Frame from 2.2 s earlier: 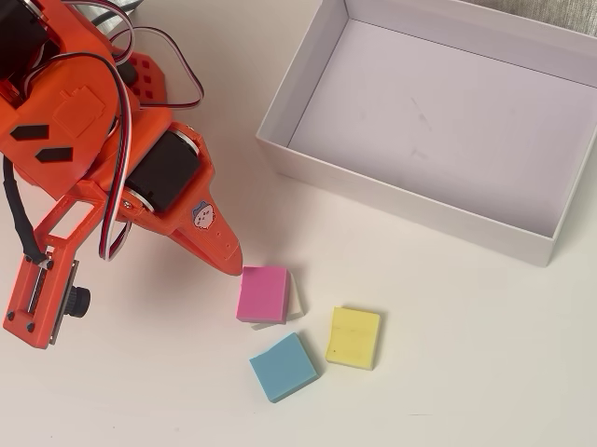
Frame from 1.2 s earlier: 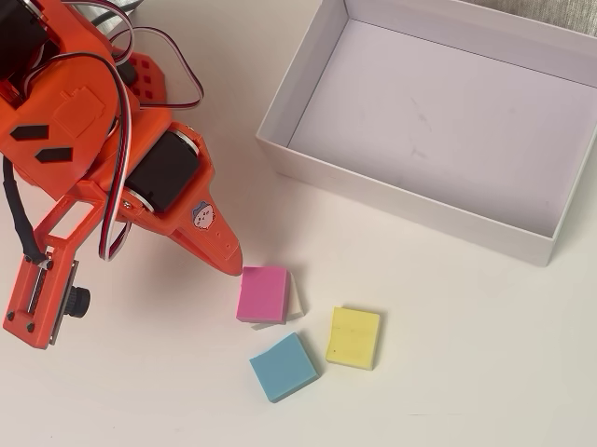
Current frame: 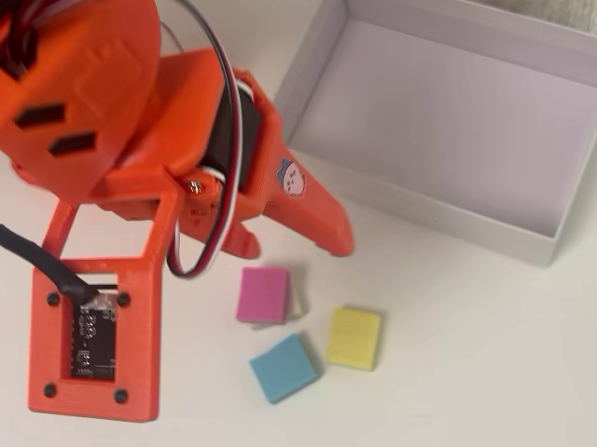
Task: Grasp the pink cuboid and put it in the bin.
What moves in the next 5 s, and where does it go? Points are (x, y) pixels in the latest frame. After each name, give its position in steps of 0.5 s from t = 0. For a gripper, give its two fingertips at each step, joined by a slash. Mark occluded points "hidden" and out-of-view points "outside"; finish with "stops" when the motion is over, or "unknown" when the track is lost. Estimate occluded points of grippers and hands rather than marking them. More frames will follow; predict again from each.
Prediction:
pink cuboid: (263, 294) (263, 294) (263, 294) (263, 294) (263, 294) (263, 294) (263, 294) (261, 295) (260, 295) (302, 199) (372, 40)
orange gripper: (349, 253)/(256, 255) (310, 283)/(234, 275) (291, 299)/(223, 287) (291, 305)/(226, 292) (294, 303)/(229, 291) (299, 302)/(231, 290) (306, 310)/(233, 292) (296, 307)/(234, 292) (287, 305)/(235, 292) (327, 199)/(276, 202) (397, 24)/(343, 54)

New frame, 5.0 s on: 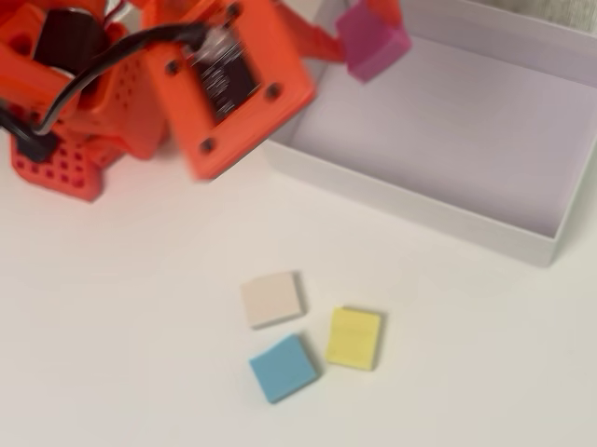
pink cuboid: (372, 40) (347, 100) (400, 164) stops
orange gripper: (397, 24)/(343, 54) (368, 92)/(325, 114) (496, 30)/(397, 128) (394, 123)/(329, 185) (292, 215)/(260, 243) (210, 289)/(205, 289) stops

